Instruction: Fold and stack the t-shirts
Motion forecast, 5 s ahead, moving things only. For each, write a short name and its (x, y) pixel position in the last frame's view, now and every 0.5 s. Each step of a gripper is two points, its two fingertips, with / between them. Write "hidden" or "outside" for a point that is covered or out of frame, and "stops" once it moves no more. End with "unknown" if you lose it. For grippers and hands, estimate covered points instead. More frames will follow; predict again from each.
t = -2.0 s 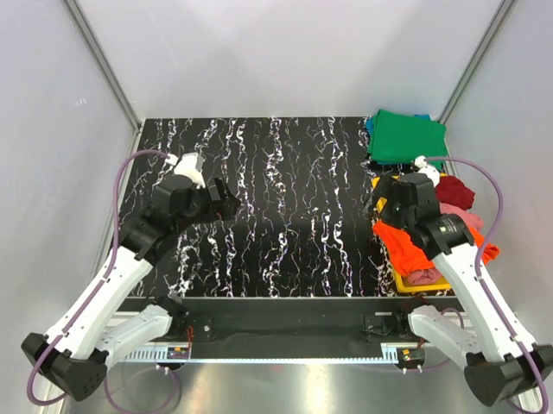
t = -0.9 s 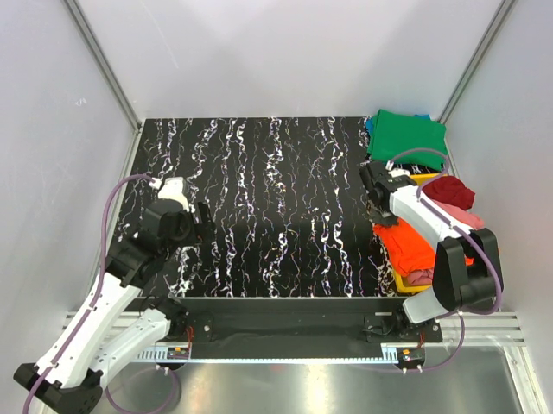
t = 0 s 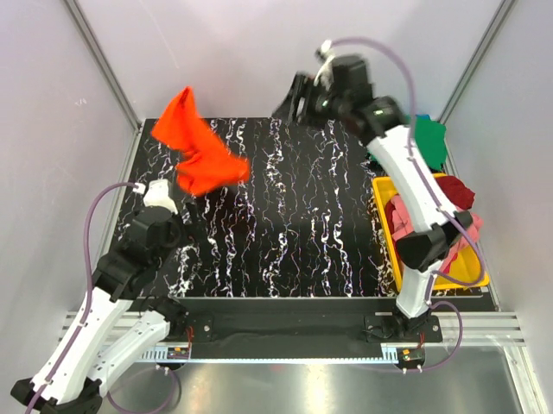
orange t-shirt: (197, 148) (163, 155) (162, 157) (162, 157) (162, 157) (162, 157) (175, 165) (208, 186) (224, 199) stops
robot's left gripper: (172, 225)/(204, 220) (163, 218)/(196, 209) (167, 191)/(189, 177) (180, 189)/(180, 188) (163, 191)/(181, 179) (159, 202)/(175, 190) (173, 194)/(173, 194) (263, 215)/(280, 210) (211, 185)/(236, 173) (152, 222)/(183, 209) (139, 233)/(171, 218)
robot's right gripper: (273, 117)/(291, 121) (298, 190)/(318, 195) (306, 204)/(325, 208) (310, 208)/(329, 211) (311, 209)/(330, 213) (312, 214)/(331, 218) (315, 218)/(335, 221) (337, 192)/(361, 196) (321, 191)/(340, 197) (231, 195)/(247, 197) (213, 204)/(227, 205)

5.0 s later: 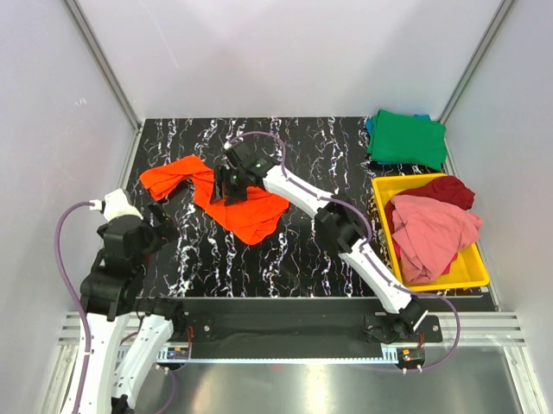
orange t-shirt: (224, 199) (224, 199) (224, 199) (254, 207) (285, 215) (290, 217) stops
robot's left gripper: (138, 234)/(170, 219) (138, 233)/(169, 218) (138, 233)/(169, 217) (143, 232)/(174, 217) (166, 226)/(193, 211) (192, 215)/(209, 205) (207, 192)/(215, 187) (207, 196)/(215, 191) (211, 197)/(219, 192) (215, 204)/(222, 199) (220, 201)/(220, 201)
robot's right gripper: (212, 204)/(226, 205) (215, 209)/(224, 209) (218, 207)/(218, 207) (268, 201)/(268, 201) (364, 201)/(364, 201) (371, 204)/(371, 204) (365, 203)/(365, 203) stops

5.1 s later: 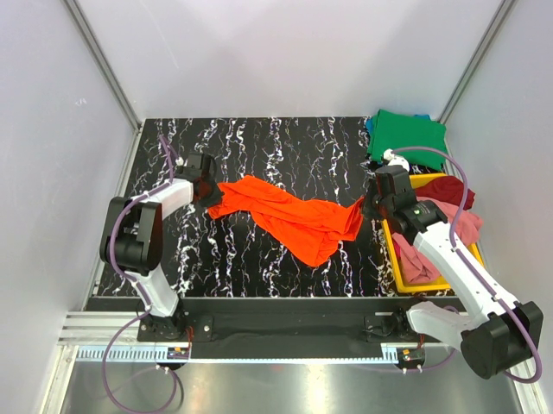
orange t-shirt: (291, 217) (292, 214) (290, 205) (284, 201) (275, 237) (262, 223) (259, 212) (259, 211) (261, 209) (267, 200) (270, 198)
robot's left gripper: (220, 201)/(220, 201) (214, 180)/(214, 180) (190, 153)/(190, 153) (119, 138)/(119, 138) (88, 151)/(88, 151) (151, 129)/(151, 129) (152, 180)/(173, 161) (163, 208)/(185, 189) (179, 209)/(198, 192) (185, 192)/(204, 176) (158, 195)/(178, 174)
robot's right gripper: (362, 205)/(362, 205) (363, 200)/(363, 200) (382, 163)/(382, 163) (442, 166)/(442, 166) (475, 147)/(475, 147) (333, 101)/(333, 101) (311, 137)/(337, 138) (302, 153)/(325, 160) (293, 168)/(312, 178) (309, 151)/(325, 163) (307, 141)/(322, 153)

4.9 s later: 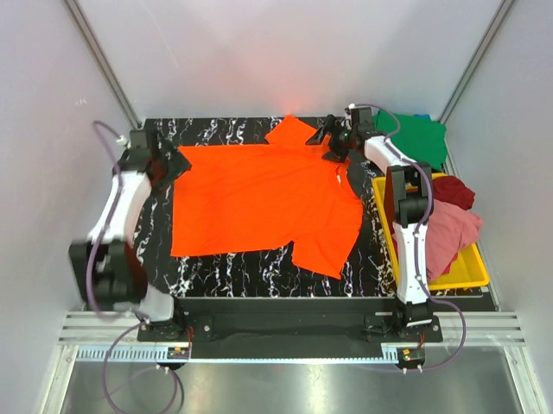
orange t-shirt: (270, 198) (270, 198) (270, 198) (270, 198) (270, 198) (270, 197) (269, 195) (266, 187) (266, 177) stops
robot's left gripper: (166, 188)/(187, 169) (164, 255)/(180, 231) (171, 269)/(186, 246) (172, 260)/(182, 243) (176, 253)/(177, 251) (176, 252)/(176, 251) (175, 246)/(175, 246) (174, 227)/(174, 227) (174, 210)/(174, 210) (174, 209)/(185, 191) (174, 232)/(185, 213)
robot's right gripper: (307, 144)/(322, 157) (328, 138)/(347, 152) (349, 218)/(373, 233) (346, 230)/(368, 245) (332, 266)/(350, 277) (333, 271)/(338, 274) (337, 261)/(337, 261) (331, 203)/(331, 203) (331, 164)/(331, 164) (326, 147)/(351, 151) (337, 189)/(356, 197)

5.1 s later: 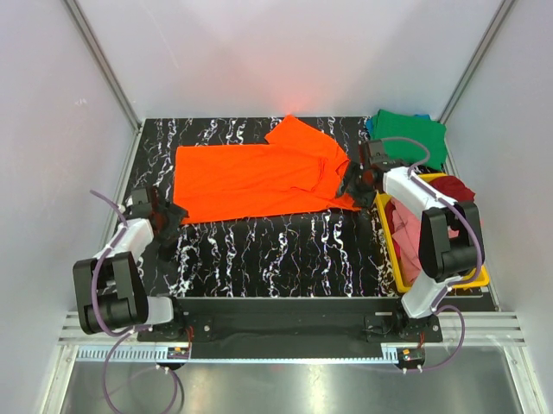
orange t-shirt: (266, 175) (266, 175) (266, 175) (266, 175) (266, 175) (266, 175) (266, 174) (268, 178) (272, 193) (273, 204) (273, 204)
dark red t-shirt: (435, 199) (436, 199) (447, 201) stops
robot's left gripper: (175, 235)/(186, 216) (176, 235)/(186, 217) (177, 233)/(186, 216) (172, 231)/(182, 213) (173, 233)/(183, 215) (176, 227)/(183, 213) (180, 219)/(180, 219) (169, 183)/(169, 183) (174, 241)/(174, 241) (160, 246)/(169, 218) (150, 225)/(174, 206)
robot's right gripper: (337, 197)/(353, 204) (342, 202)/(356, 211) (352, 189)/(370, 201) (355, 188)/(373, 200) (348, 205)/(362, 216) (345, 204)/(357, 213) (352, 201)/(355, 203) (358, 174)/(358, 174) (365, 234)/(365, 234) (361, 218)/(375, 234) (344, 143)/(362, 152)

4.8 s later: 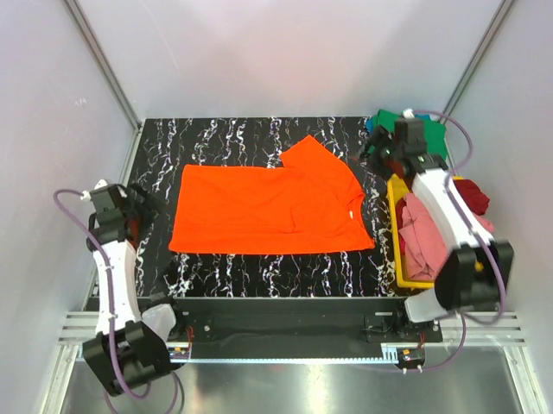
orange t-shirt: (273, 204) (273, 204) (273, 204) (273, 204) (273, 204) (273, 204) (273, 204) (273, 205) (273, 205) (272, 211) (271, 217)
robot's left gripper: (146, 226)/(165, 202) (158, 230)/(185, 215) (162, 229)/(190, 216) (162, 229)/(190, 217) (162, 213)/(190, 200) (166, 180)/(185, 168) (180, 175)/(194, 167) (188, 170)/(194, 166) (193, 167)/(193, 167) (185, 164)/(185, 164) (184, 180)/(184, 180)
robot's right gripper: (351, 156)/(368, 169) (330, 127)/(347, 133) (307, 139)/(322, 144) (307, 144)/(312, 146) (311, 149)/(311, 149) (308, 131)/(308, 131) (305, 143)/(305, 143) (306, 144)/(306, 144) (310, 147)/(310, 147) (327, 166)/(327, 166) (341, 181)/(341, 181)

